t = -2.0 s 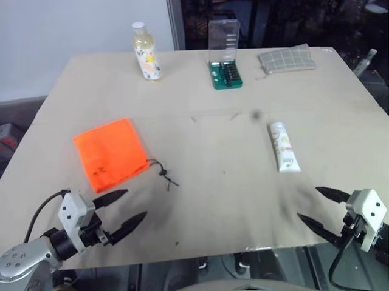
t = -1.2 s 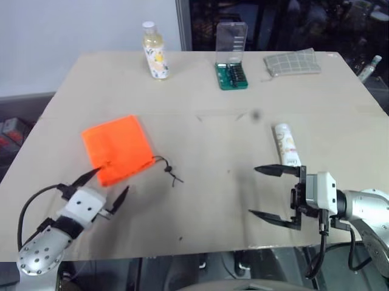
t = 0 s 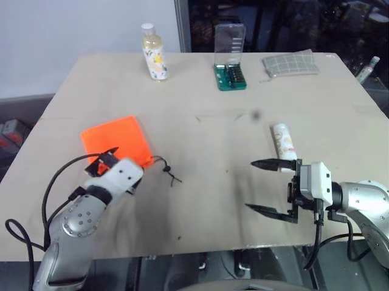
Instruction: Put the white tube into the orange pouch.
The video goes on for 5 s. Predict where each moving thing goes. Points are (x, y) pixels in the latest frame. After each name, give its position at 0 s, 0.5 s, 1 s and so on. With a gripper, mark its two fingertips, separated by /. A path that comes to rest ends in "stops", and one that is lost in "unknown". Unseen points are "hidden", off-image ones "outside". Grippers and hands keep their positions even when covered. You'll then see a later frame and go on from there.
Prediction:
orange drawstring pouch: (117, 151) (117, 151) (118, 149) (128, 143) (153, 137) (151, 137) (150, 138) (148, 139) (146, 139) (144, 142) (145, 142)
white tube: (286, 148) (286, 148) (286, 148) (286, 149) (284, 148) (281, 147) (280, 147) (278, 147) stops
left gripper: (119, 147)/(143, 168) (115, 147)/(142, 168) (124, 149)/(137, 159) (147, 138)/(150, 140) (176, 127)/(177, 130) (170, 122)/(171, 125) (166, 123)/(167, 127) (161, 126)/(162, 129) (158, 127)/(159, 129) (162, 132)/(163, 135) (163, 132)/(164, 135)
right gripper: (250, 163)/(245, 204) (250, 163)/(245, 204) (250, 162)/(243, 201) (244, 156)/(235, 190) (209, 141)/(194, 163) (184, 148)/(170, 165) (181, 148)/(169, 163) (179, 153)/(174, 160) (181, 151)/(179, 154) (199, 138)/(195, 144) (178, 152)/(173, 158)

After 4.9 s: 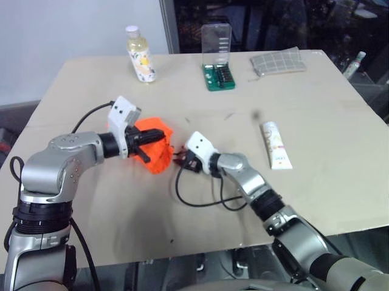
orange drawstring pouch: (145, 142) (145, 142) (166, 137) (177, 139) (179, 138) (178, 138) (177, 138) (172, 141) (167, 145) (164, 147) (163, 146)
white tube: (277, 145) (276, 145) (278, 145) (281, 146) (283, 146) (253, 148) (215, 148) (204, 146) (193, 144) (186, 143) (186, 144)
left gripper: (163, 132)/(165, 135) (162, 133)/(163, 135) (182, 124)/(183, 126) (194, 128)/(195, 130) (195, 129)/(195, 131) (196, 127)/(196, 129) (197, 127)/(197, 128) (195, 132)/(196, 134) (194, 137)/(194, 140) (191, 140)/(191, 142) (190, 139)/(190, 141)
right gripper: (178, 153)/(173, 160) (178, 149)/(176, 151) (229, 115)/(227, 118) (252, 121)/(239, 132) (283, 138)/(268, 148) (262, 147)/(250, 155) (226, 147)/(219, 156) (216, 141)/(209, 155) (205, 134)/(199, 155) (205, 132)/(198, 156) (226, 133)/(215, 153)

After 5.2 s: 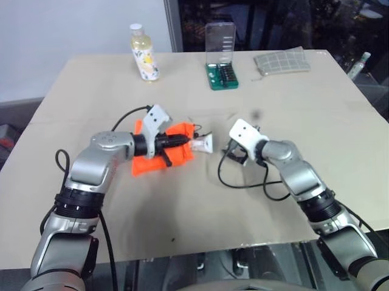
orange drawstring pouch: (163, 146) (164, 147) (169, 147) (179, 146) (186, 141) (225, 123) (246, 133) (250, 135) stops
white tube: (186, 144) (179, 144) (178, 145) (188, 144) (193, 141) (221, 122) hidden hidden hidden hidden hidden
left gripper: (190, 138)/(190, 140) (194, 137)/(194, 139) (197, 132)/(197, 134) (194, 126)/(194, 128) (197, 121)/(197, 123) (213, 96)/(214, 99) (254, 97)/(261, 103) (276, 90)/(289, 101) (278, 102)/(283, 107) (277, 101)/(285, 109) (280, 103)/(286, 110)
right gripper: (234, 133)/(222, 150) (208, 124)/(199, 143) (224, 130)/(214, 146) (217, 133)/(208, 148) (227, 121)/(225, 124) (256, 64)/(254, 67) (271, 68)/(269, 71) (281, 93)/(280, 96) (280, 95)/(279, 98) (280, 97)/(279, 100) (280, 99)/(280, 101)

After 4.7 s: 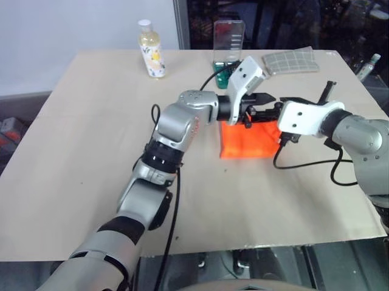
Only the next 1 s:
left gripper: (276, 99)/(288, 112) (283, 106)/(284, 109) (278, 124)/(280, 127)
right gripper: (280, 98)/(280, 101) (280, 99)/(280, 101) (322, 75)/(320, 77)

